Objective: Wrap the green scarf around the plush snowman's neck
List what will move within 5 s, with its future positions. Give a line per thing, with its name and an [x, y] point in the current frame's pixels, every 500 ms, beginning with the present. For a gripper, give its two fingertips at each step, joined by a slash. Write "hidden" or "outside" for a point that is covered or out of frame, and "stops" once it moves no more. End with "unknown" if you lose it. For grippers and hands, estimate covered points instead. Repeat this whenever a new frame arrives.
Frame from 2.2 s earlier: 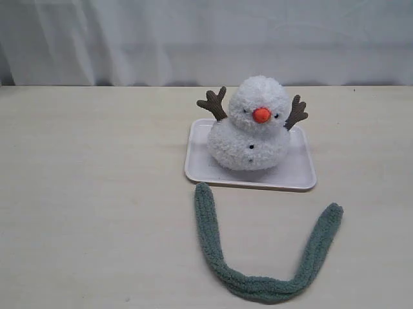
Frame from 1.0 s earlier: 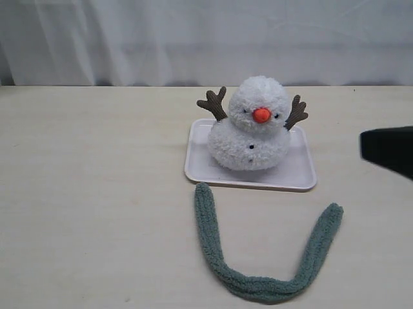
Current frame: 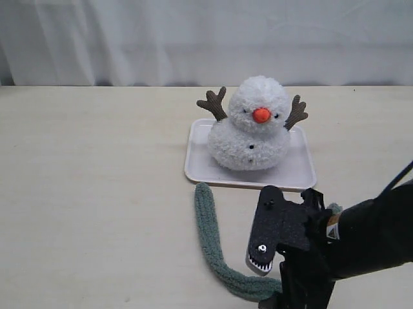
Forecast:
green scarf: [265, 251] [265, 251] [265, 247] [271, 218] [279, 159] [254, 136] [257, 115] [259, 117] [256, 121] [254, 127] [252, 131]
white plush snowman: [251, 127] [251, 127] [251, 127] [251, 127] [251, 127] [251, 127] [251, 127] [251, 127] [249, 131] [247, 135] [246, 132]
robot's right gripper: [263, 304]/[273, 238] outside/[271, 261] [270, 296]/[270, 291] [269, 229]/[270, 225] [290, 95]/[291, 91] [265, 71]/[266, 68] [268, 51]/[269, 48] [264, 72]/[268, 66] [262, 85]/[287, 67] [253, 91]/[280, 78] [261, 102]/[288, 90]

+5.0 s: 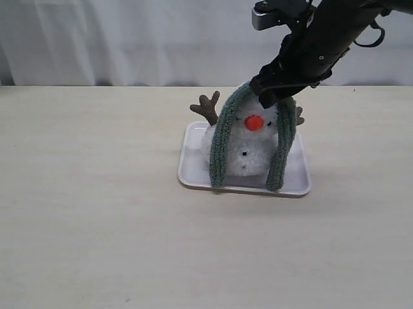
green scarf: [252, 131] [252, 131] [252, 131] [253, 126] [254, 122] [254, 122] [253, 123] [252, 122] stops
robot's right gripper: [261, 102]/[288, 90] [261, 77]/[280, 69] [257, 95]/[259, 93] [246, 80]/[248, 78] [243, 79]/[244, 78] [243, 78]/[245, 77] [294, 75]/[305, 73] [277, 85]/[279, 84] [267, 103]/[269, 103] [267, 108]/[269, 107] [280, 88]/[282, 88]

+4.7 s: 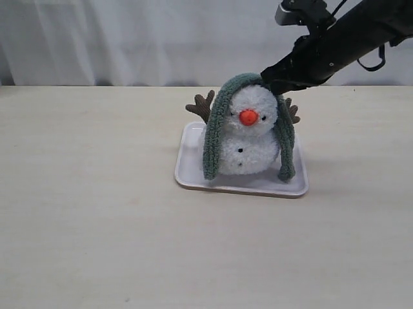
robot's right gripper: [272, 91]/[274, 90] [277, 98]/[279, 97] [273, 111]/[275, 110] [337, 53]/[339, 52] [272, 133]/[274, 131] [214, 83]/[225, 79] [220, 87]/[231, 83] [214, 108]/[224, 104] [206, 95]/[215, 92] [204, 97]/[214, 94] [224, 71]/[235, 67]

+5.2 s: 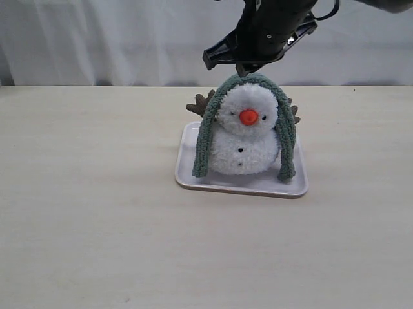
robot's right gripper: [239, 71]/[248, 68] [241, 82]/[244, 82] [241, 76]/[243, 75] [238, 86]/[239, 85] [246, 97]/[248, 96] [237, 85]/[243, 82] [202, 104]/[218, 96] [214, 122]/[216, 121] [214, 80]/[216, 79] [221, 81]/[223, 80] [218, 99]/[220, 99]

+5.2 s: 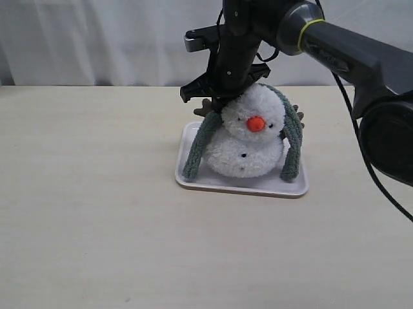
green scarf: [245, 131] [244, 130] [243, 135] [243, 135] [243, 135] [243, 135] [243, 135] [242, 138] [243, 146] [240, 148] [239, 149]
robot's right gripper: [216, 108]/[218, 108] [230, 69]/[232, 68] [232, 99]/[234, 98] [230, 80]/[233, 79] [288, 77]/[320, 66] [299, 146]/[327, 133] [286, 150]/[312, 137] [281, 156]/[284, 154] [284, 166]/[286, 165] [278, 174]/[280, 174] [267, 180]/[280, 174]

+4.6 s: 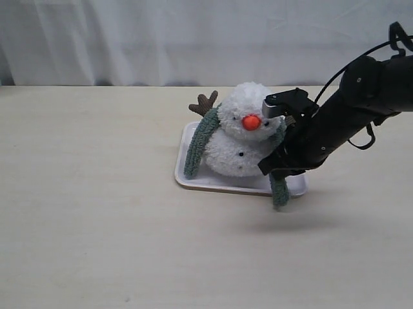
robot's right gripper: [274, 174]/[276, 173] [264, 182]/[283, 175] [259, 207]/[280, 201] [225, 200]/[245, 192] [156, 176]/[190, 166] [170, 150]/[195, 129] [160, 171]/[198, 165] [167, 167]/[204, 161] [171, 164]/[204, 160] [183, 160]/[190, 159] [182, 161]/[184, 161]

